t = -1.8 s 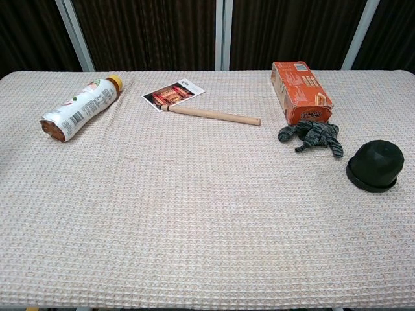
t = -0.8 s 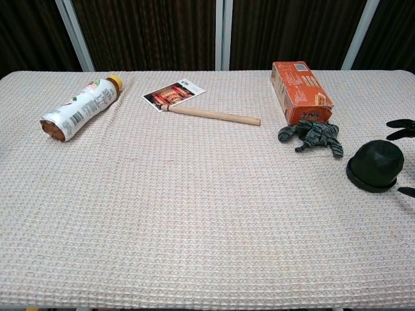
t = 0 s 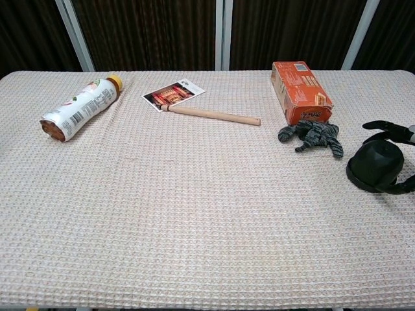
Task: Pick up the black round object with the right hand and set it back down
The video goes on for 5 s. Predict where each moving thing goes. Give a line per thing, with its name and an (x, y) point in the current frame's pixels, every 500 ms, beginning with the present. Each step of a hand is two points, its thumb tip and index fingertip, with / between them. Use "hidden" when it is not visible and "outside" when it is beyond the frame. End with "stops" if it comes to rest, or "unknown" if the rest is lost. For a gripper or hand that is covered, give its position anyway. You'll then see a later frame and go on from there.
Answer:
black dice cup cover: (376, 164) (376, 164) (375, 163) (373, 163) (383, 145) hidden (300, 114) (354, 104) (367, 87) (287, 89) (351, 93)
black round dice tray: (372, 174) (372, 174) (371, 174) (370, 173) (379, 156) hidden (295, 126) (350, 116) (362, 99) (284, 103) (346, 106)
right robot hand: (375, 187)/(362, 126) (374, 190)/(361, 130) (372, 189)/(359, 130) (368, 188)/(357, 128) (379, 172)/(366, 122) outside (299, 144)/(278, 98) (354, 134)/(335, 89) (365, 117)/(348, 69) (285, 122)/(270, 65) (350, 124)/(335, 75)

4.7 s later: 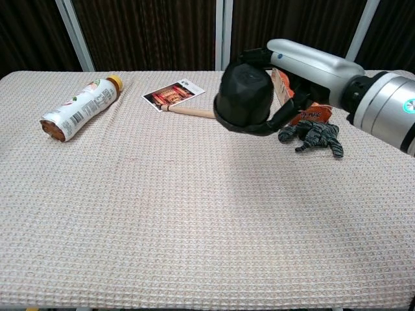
black dice cup cover: (244, 95) (366, 97) (263, 118) (282, 77) (301, 89) (308, 124) (312, 93) (310, 99) (345, 99) (309, 109) (354, 137)
black round dice tray: (241, 110) (361, 109) (261, 129) (276, 92) (296, 102) (305, 136) (307, 107) (307, 112) (340, 111) (306, 121) (349, 148)
right robot hand: (243, 130)/(228, 68) (365, 127)/(349, 82) (263, 147)/(244, 102) (279, 113)/(263, 52) (299, 122)/(282, 64) (309, 153)/(288, 106) (311, 127)/(291, 72) (310, 130)/(289, 81) (343, 128)/(324, 84) (309, 138)/(289, 94) (352, 165)/(332, 123)

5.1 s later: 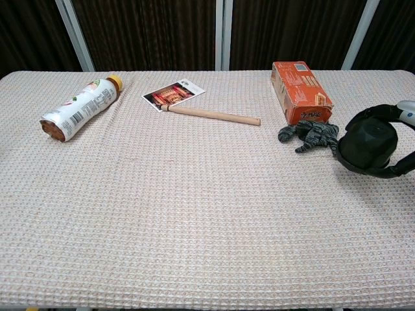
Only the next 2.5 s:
black dice cup cover: (368, 143) (363, 159) (363, 173) (363, 173) (367, 168) (389, 145)
black round dice tray: (363, 154) (357, 170) (358, 183) stops
right robot hand: (365, 171)/(346, 129) (360, 186)/(340, 144) (363, 199)/(338, 139) (371, 191)/(347, 127) (373, 183)/(353, 129) (397, 160)/(381, 105)

